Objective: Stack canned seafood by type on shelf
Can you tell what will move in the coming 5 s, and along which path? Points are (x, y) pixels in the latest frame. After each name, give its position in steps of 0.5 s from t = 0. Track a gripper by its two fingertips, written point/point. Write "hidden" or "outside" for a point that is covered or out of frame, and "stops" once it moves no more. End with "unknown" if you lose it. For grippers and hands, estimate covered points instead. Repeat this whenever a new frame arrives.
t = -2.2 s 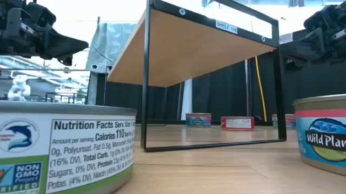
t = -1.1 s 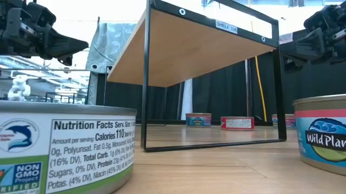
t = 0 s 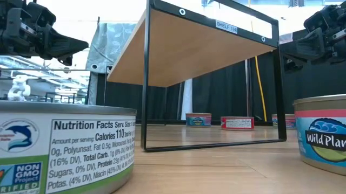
robot's left gripper: (87, 44)/(87, 44) (87, 44)/(87, 44) (87, 44)/(87, 44) (87, 44)/(87, 44) (87, 44)/(87, 44) (87, 44)/(87, 44) (88, 45)/(88, 45) (88, 45)/(88, 45) (88, 33)/(87, 33) outside outside

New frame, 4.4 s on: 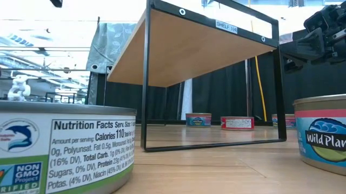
robot's left gripper: outside outside (102, 12)/(102, 12) (105, 10)/(105, 9) (71, 37)/(71, 36) (52, 71)/(52, 71) (41, 90)/(41, 90) (40, 106)/(41, 106) (46, 114)/(46, 114) (50, 111)/(50, 111) (51, 111)/(51, 111)
robot's right gripper: (277, 49)/(277, 49) (277, 49)/(277, 49) (277, 23)/(277, 23) (264, 3)/(264, 3) (270, 49)/(270, 49) (270, 48)/(270, 48) (267, 46)/(267, 46) stops

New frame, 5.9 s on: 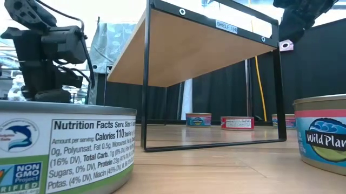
teal tuna can: hidden hidden hidden (70, 109) (67, 109) (65, 108) (62, 98) hidden hidden hidden hidden
robot's left gripper: (53, 127)/(53, 127) (57, 102)/(57, 102) (69, 70)/(63, 72) (76, 86)/(66, 90) (76, 91)/(67, 94) (72, 99)/(61, 103) (69, 100)/(63, 101) (95, 37)/(93, 31) (139, 40)/(142, 34) (136, 56)/(140, 50) (133, 68)/(142, 61)
robot's right gripper: (267, 44)/(267, 44) (267, 44)/(267, 44) (268, 45)/(268, 45) (270, 45)/(270, 45) (270, 45)/(270, 45) (270, 45)/(270, 45) (270, 45)/(270, 45) (266, 41)/(266, 41) (257, 29)/(257, 29) stops

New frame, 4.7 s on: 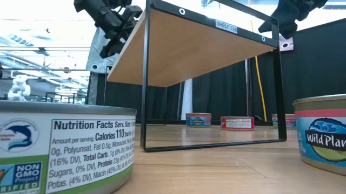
robot's left gripper: (137, 61)/(142, 55) (132, 69)/(142, 60) (134, 45)/(141, 38) (149, 63)/(153, 63) (146, 61)/(149, 61) (140, 29)/(142, 27) (117, 19)/(116, 18) (110, 22)/(110, 21) stops
robot's right gripper: (259, 31)/(259, 31) (258, 29)/(258, 29) (258, 29)/(258, 29) (257, 28)/(257, 28) (257, 28)/(257, 28) (276, 62)/(276, 62) (306, 97)/(306, 97) (322, 114)/(322, 114) (316, 118)/(316, 118) (306, 122)/(306, 122) (289, 125)/(289, 125)

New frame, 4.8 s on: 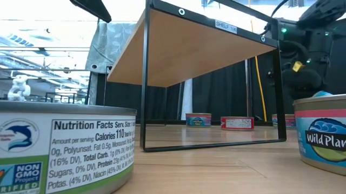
teal tuna can: (324, 109) (309, 115) (293, 121) (283, 122) (288, 117) (300, 116) (309, 115) hidden hidden (317, 102) (265, 53)
robot's left gripper: (111, 21)/(110, 19) (111, 21)/(110, 19) (108, 18)/(106, 16) (107, 17)/(105, 15) (107, 17)/(105, 15) (107, 17)/(106, 15) (109, 15)/(107, 12) stops
robot's right gripper: (300, 128)/(300, 128) (274, 114)/(274, 114) (304, 114)/(304, 114) (307, 119)/(307, 119) (318, 129)/(318, 129) (326, 99)/(326, 99) (314, 85)/(296, 84) (324, 106)/(297, 102) (321, 112)/(302, 110) (329, 108)/(319, 108) (259, 44)/(254, 47)

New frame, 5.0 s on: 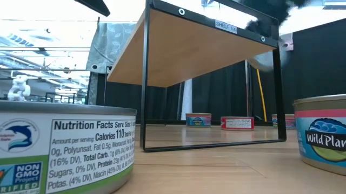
teal tuna can: (265, 53) hidden (148, 25) hidden hidden hidden hidden hidden hidden hidden hidden
robot's left gripper: (110, 15)/(108, 12) (111, 14)/(111, 15) (90, 26)/(92, 27) (89, 26)/(90, 27) (88, 26)/(90, 28) (88, 26)/(90, 28) (88, 27)/(90, 28) (79, 27)/(79, 27) (64, 22)/(62, 17) (11, 15)/(2, 1) outside
robot's right gripper: (259, 44)/(254, 47) outside (150, 20)/(152, 28) (145, 42)/(148, 49) (148, 48)/(152, 56) (147, 49)/(157, 62) (153, 44)/(163, 57) (232, 15)/(235, 27) (255, 57)/(259, 63) (265, 73)/(267, 74) (261, 70)/(262, 70)

